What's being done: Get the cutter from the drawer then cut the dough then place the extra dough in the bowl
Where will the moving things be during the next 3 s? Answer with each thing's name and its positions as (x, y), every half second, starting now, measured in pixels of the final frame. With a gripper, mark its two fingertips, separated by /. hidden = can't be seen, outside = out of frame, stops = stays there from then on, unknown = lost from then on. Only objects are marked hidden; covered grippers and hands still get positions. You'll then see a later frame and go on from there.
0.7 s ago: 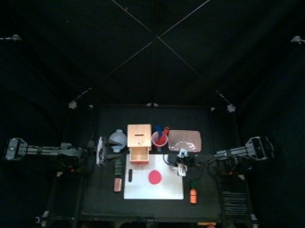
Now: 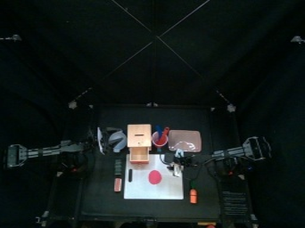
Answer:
small wooden drawer: (140, 155) (140, 155) (140, 155) (140, 155) (139, 154) (139, 149) (139, 144)
left gripper: (123, 139)/(122, 129) (133, 119)/(132, 115) (139, 117)/(136, 114) (140, 120)/(139, 117) (140, 123)/(139, 120) stops
right gripper: (167, 165)/(167, 168) (149, 169)/(149, 171) (142, 170)/(142, 172) (140, 170)/(140, 172) (139, 167)/(139, 169) (138, 160)/(138, 162) (138, 155)/(138, 157)

